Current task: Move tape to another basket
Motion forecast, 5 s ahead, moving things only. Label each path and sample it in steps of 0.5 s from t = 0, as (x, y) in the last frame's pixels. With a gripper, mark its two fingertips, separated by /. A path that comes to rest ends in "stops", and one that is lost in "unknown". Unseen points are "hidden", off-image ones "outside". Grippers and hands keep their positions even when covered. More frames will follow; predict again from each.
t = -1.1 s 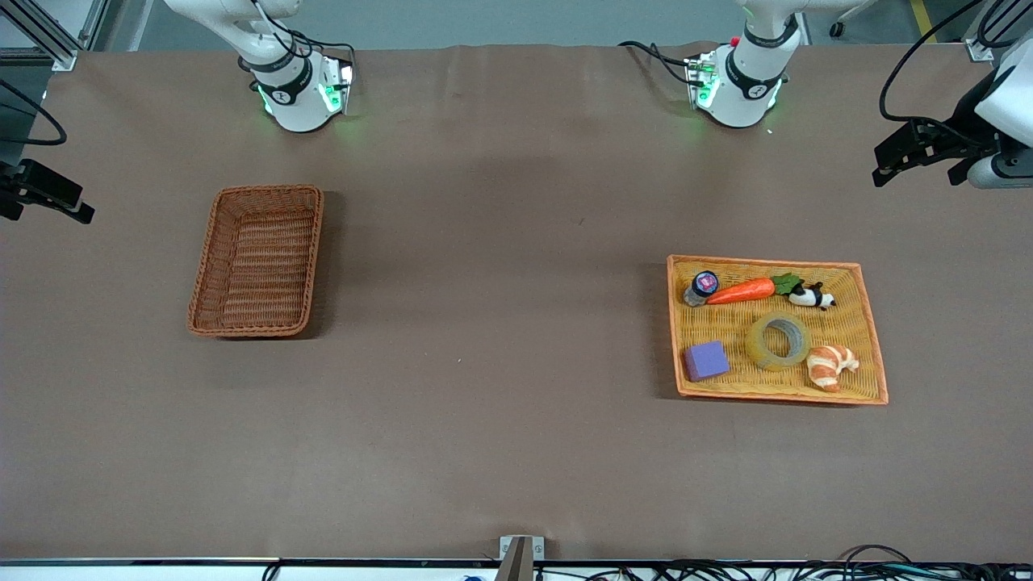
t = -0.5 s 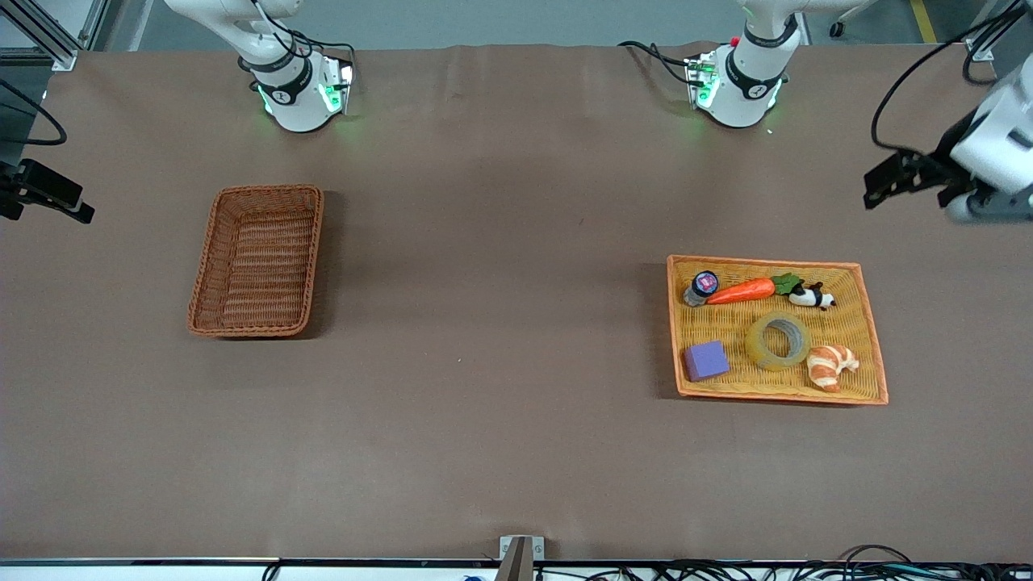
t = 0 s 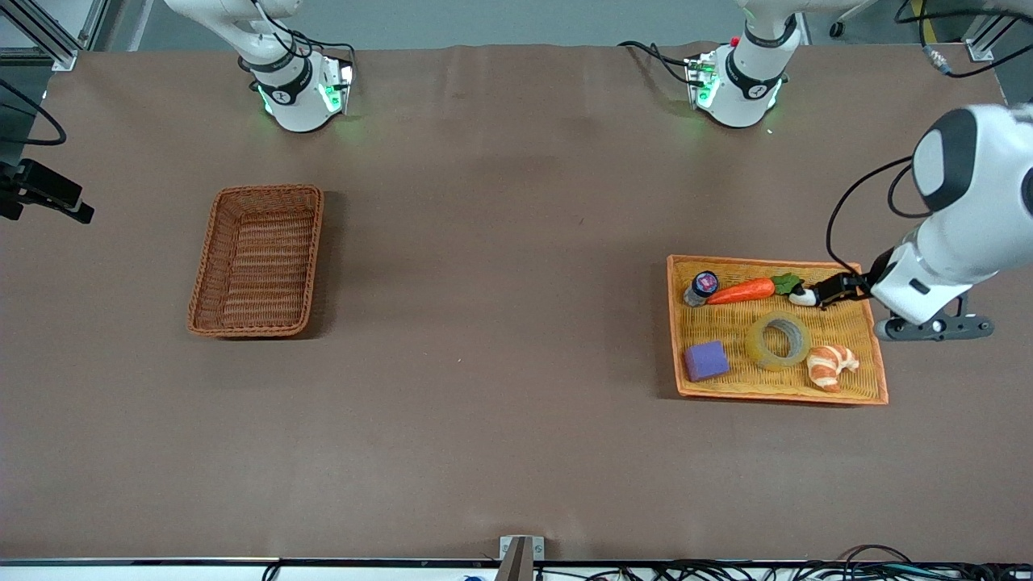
yellowish tape roll: (778, 342) (778, 342) (778, 342) (778, 342) (779, 343) (781, 344) (674, 319) (542, 290) (512, 285) stops
robot's left gripper: (826, 301)/(884, 299) (792, 324)/(839, 322) (789, 333)/(827, 331) (790, 336)/(815, 335) (797, 339)/(808, 339) (814, 348)/(825, 347) (675, 310)/(686, 309) (531, 277)/(541, 275) (520, 280)/(533, 278) (543, 316)/(588, 303) (779, 317)/(844, 299)
robot's right gripper: (22, 214)/(88, 217) (21, 214)/(87, 217) (21, 213)/(87, 217) (21, 213)/(87, 217) (20, 213)/(86, 217) (18, 213)/(83, 217) (12, 212)/(77, 217) (11, 212)/(77, 217) (39, 218)/(103, 219) (183, 270)/(241, 260) (328, 284)/(380, 274)

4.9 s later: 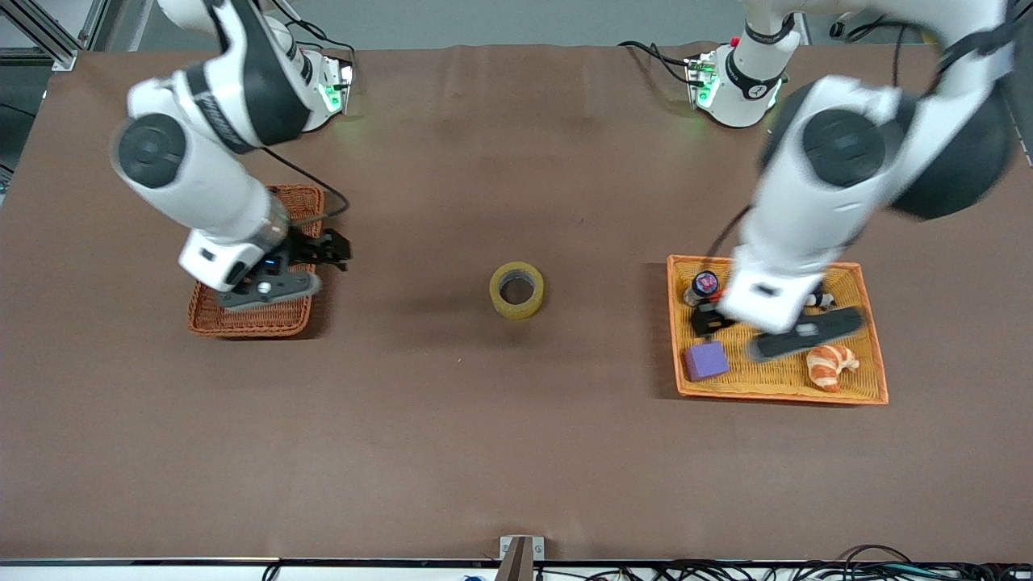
yellowish tape roll: (516, 290) (516, 290) (516, 290) (516, 290) (507, 293) (477, 299) (323, 291) (261, 266) (253, 258) (254, 259) (263, 261)
robot's left gripper: (710, 336)/(769, 318) (872, 260)/(943, 247) (902, 214)/(971, 205) (879, 210)/(948, 204) stops
robot's right gripper: (289, 278)/(342, 266) (415, 291)/(461, 284) (470, 290)/(512, 285) (473, 296)/(514, 290) (481, 302)/(503, 299) (460, 302)/(470, 302) (282, 295)/(294, 294) (219, 273)/(230, 271) (222, 264)/(232, 261) (231, 268)/(240, 266) (212, 276)/(241, 270)

